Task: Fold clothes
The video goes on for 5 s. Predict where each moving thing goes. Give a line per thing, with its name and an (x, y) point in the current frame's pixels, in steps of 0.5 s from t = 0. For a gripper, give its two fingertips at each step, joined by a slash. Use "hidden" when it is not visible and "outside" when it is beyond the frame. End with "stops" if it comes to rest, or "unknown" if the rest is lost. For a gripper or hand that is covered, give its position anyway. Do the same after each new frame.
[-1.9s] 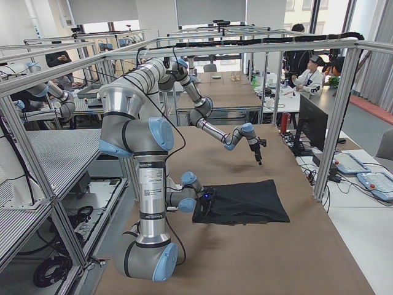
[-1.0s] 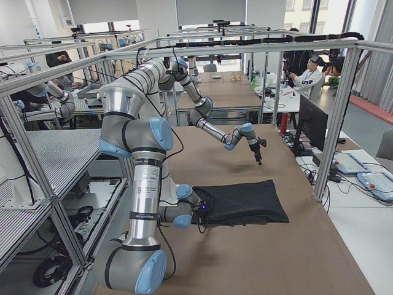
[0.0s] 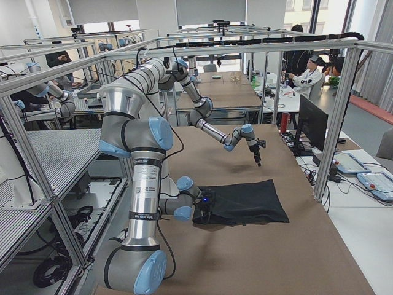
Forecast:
left gripper: (205, 223)/(208, 221) (208, 218)/(211, 216) (210, 214)/(214, 212) (209, 213)/(213, 211) (208, 211)/(213, 210) (208, 211)/(213, 210) (208, 211)/(214, 210) (208, 212)/(214, 210) (209, 212)/(214, 211) (209, 212)/(214, 211) (205, 217)/(209, 215)
right gripper: (259, 166)/(260, 165) (259, 166)/(260, 166) (253, 167)/(255, 167) (236, 170)/(239, 170) (219, 173)/(223, 172) (207, 178)/(211, 177) (200, 184)/(204, 184) (199, 186)/(202, 186) stops

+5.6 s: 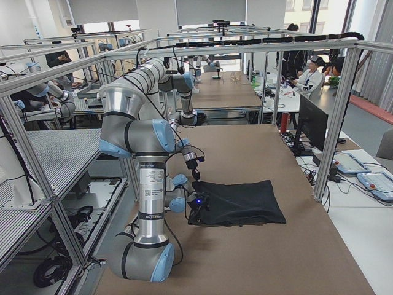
black garment: (236, 204) (236, 204) (236, 204) (236, 204) (236, 203) (236, 202) (234, 200) (231, 198) (234, 198) (237, 200) (240, 201)
left gripper: (200, 222)/(203, 221) (200, 221)/(202, 219) (200, 219)/(202, 218) (201, 217)/(203, 216) (201, 216)/(203, 215) (202, 211)/(204, 210) (203, 201)/(205, 200) (205, 191)/(207, 190) (219, 195)/(221, 194) (236, 203)/(238, 201) (242, 203)/(245, 202)
right gripper: (198, 181)/(200, 181) (198, 181)/(200, 181) (198, 181)/(200, 181) (198, 181)/(200, 181) (198, 181)/(200, 181) (197, 178)/(199, 178) (204, 170)/(206, 169) (210, 162)/(213, 161) (224, 166)/(227, 165) (240, 172)/(242, 171) (249, 173)/(253, 172)

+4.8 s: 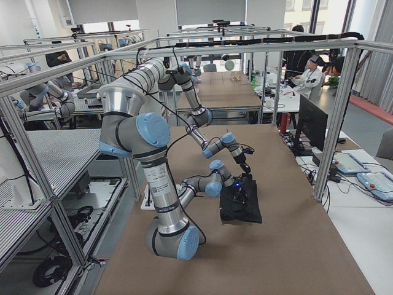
left gripper: (245, 206)/(247, 205) (239, 200)/(242, 199) (234, 199)/(238, 199) (230, 204)/(233, 203) (234, 207)/(237, 206) (247, 206)/(250, 205) (261, 205)/(264, 204) (268, 204)/(270, 203) (260, 202)/(264, 201) (257, 202)/(261, 201) (256, 204)/(259, 202)
right gripper: (248, 176)/(251, 175) (251, 169)/(255, 169) (252, 166)/(256, 167) (252, 166)/(255, 167) (252, 166)/(255, 167) (251, 167)/(254, 167) (251, 167)/(254, 167) (248, 170)/(251, 169) (242, 178)/(245, 177) (247, 180)/(250, 179) (259, 179)/(262, 178)

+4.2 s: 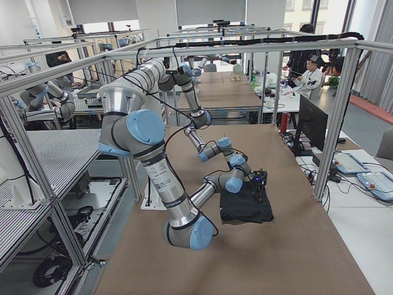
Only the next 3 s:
left gripper: (257, 201)/(262, 200) (257, 203)/(260, 202) (256, 204)/(259, 203) (263, 222)/(266, 221) (275, 251)/(279, 249) (285, 273)/(288, 271) outside
right gripper: (239, 181)/(243, 180) (251, 179)/(254, 179) (263, 178)/(266, 177) (264, 163)/(266, 162) (257, 140)/(259, 138) (249, 118)/(252, 117) (238, 105)/(241, 104)

